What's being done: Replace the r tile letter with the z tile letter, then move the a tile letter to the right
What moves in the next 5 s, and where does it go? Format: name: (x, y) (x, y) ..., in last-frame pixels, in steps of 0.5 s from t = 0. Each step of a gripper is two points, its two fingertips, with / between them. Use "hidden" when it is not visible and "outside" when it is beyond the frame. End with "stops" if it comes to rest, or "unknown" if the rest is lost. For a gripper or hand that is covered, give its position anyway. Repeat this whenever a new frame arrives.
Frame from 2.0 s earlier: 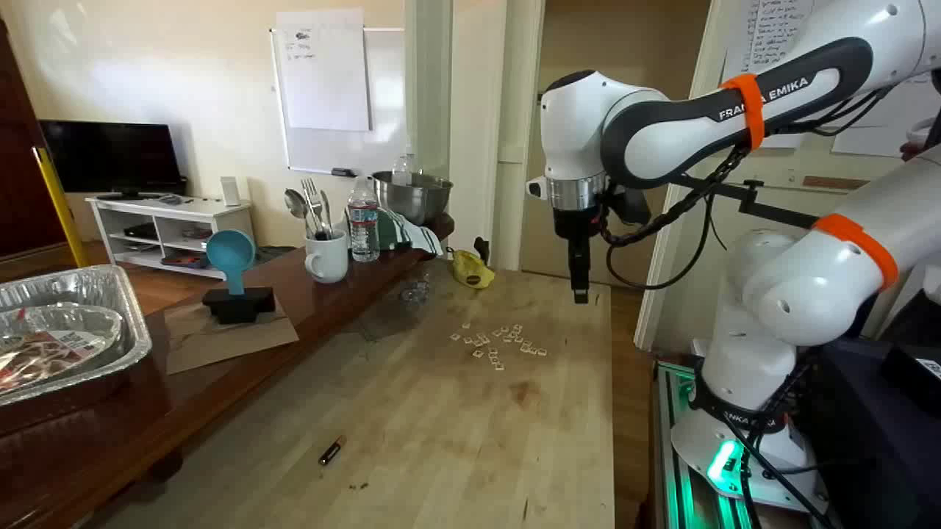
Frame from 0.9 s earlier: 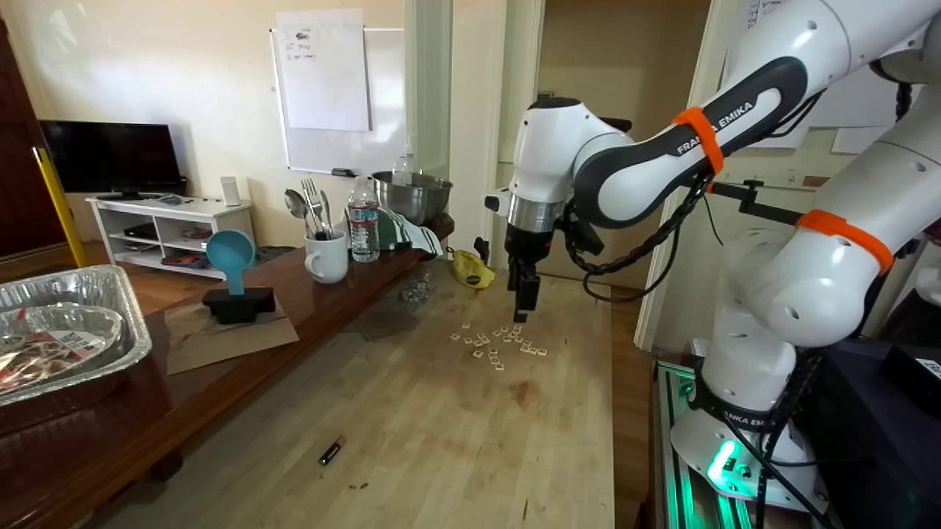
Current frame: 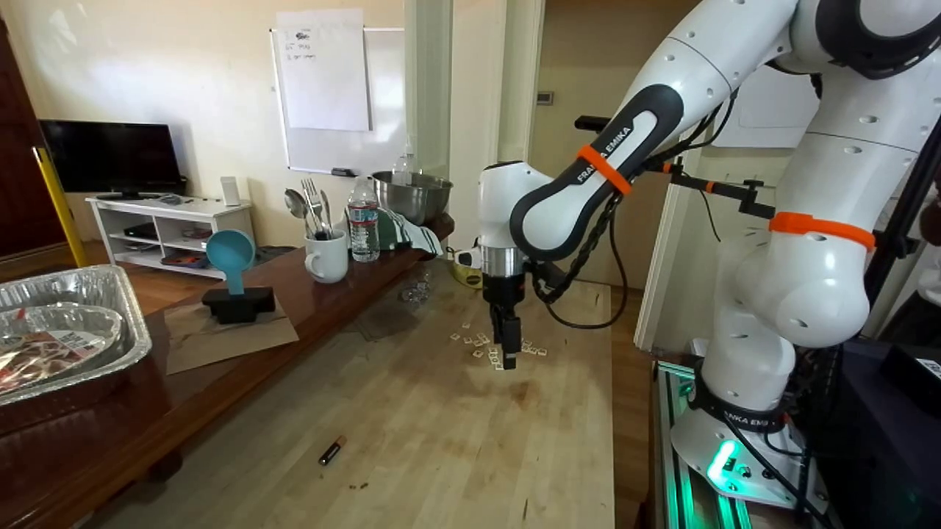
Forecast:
small cream letter tile: (498, 366) (498, 366) (498, 366) hidden (499, 366) (501, 367) (512, 366) (531, 362) stops
gripper: (499, 343)/(510, 367) (502, 348)/(511, 370) (503, 363)/(506, 371) (500, 367)/(500, 367) (501, 364)/(501, 365) (503, 366)/(503, 366) (513, 363)/(514, 363) (537, 359)/(537, 360) (536, 352)/(537, 352) (531, 330)/(531, 331) (521, 331)/(521, 331)

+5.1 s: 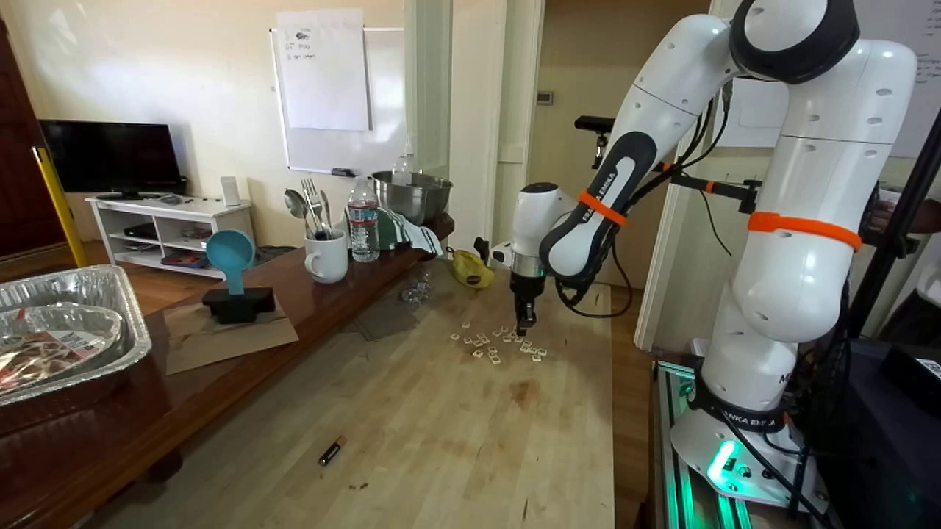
small cream letter tile: (518, 339) (518, 339) (518, 339) (517, 340) (512, 344) (512, 352) (512, 358) (513, 363) stops
gripper: (520, 334)/(520, 334) (522, 341)/(522, 341) (516, 335)/(516, 335) (517, 337)/(517, 337) (511, 341)/(511, 342) (509, 350)/(509, 350) (519, 356)/(519, 356) (517, 359)/(517, 359) (513, 364)/(513, 364) stops

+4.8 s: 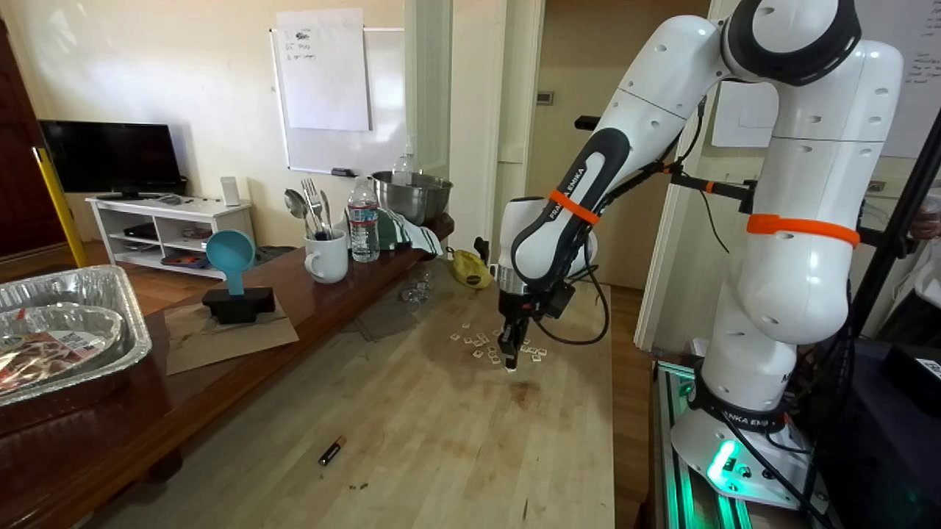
gripper: (511, 366)/(511, 366) (510, 366)/(510, 366) (507, 365)/(507, 365) (505, 364)/(505, 364) (504, 364)/(504, 364) (504, 363)/(504, 364) (500, 355)/(500, 355) (489, 345)/(489, 345) (482, 346)/(482, 346) (477, 351)/(477, 352) (475, 350)/(475, 350)

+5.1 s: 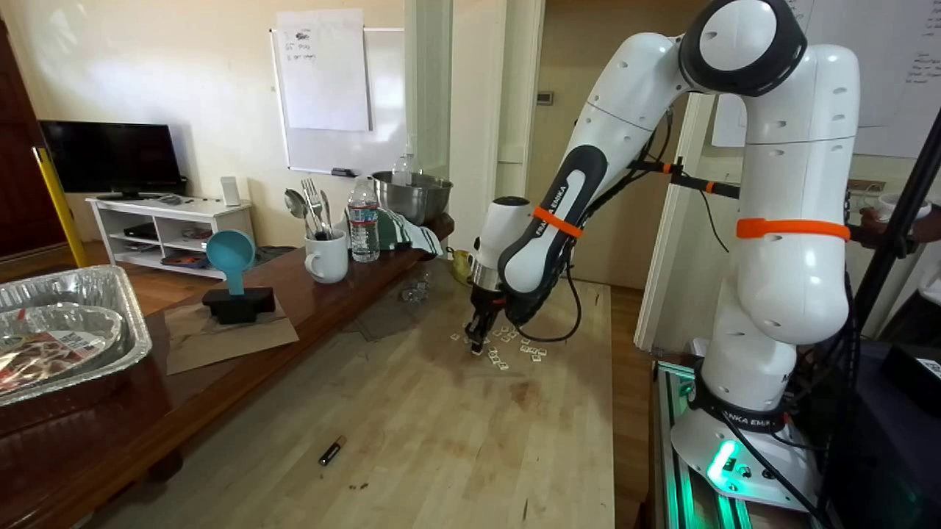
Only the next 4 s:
small cream letter tile: (476, 353) (487, 342) (500, 332) (503, 329) (503, 329) (503, 329) hidden hidden (503, 329)
gripper: (476, 349)/(476, 350) (487, 338)/(487, 338) (502, 328)/(502, 328) (505, 322)/(505, 322) (496, 326)/(496, 327) (487, 350)/(487, 350) (494, 356)/(492, 369) (498, 338)/(507, 363) (500, 330)/(513, 355)

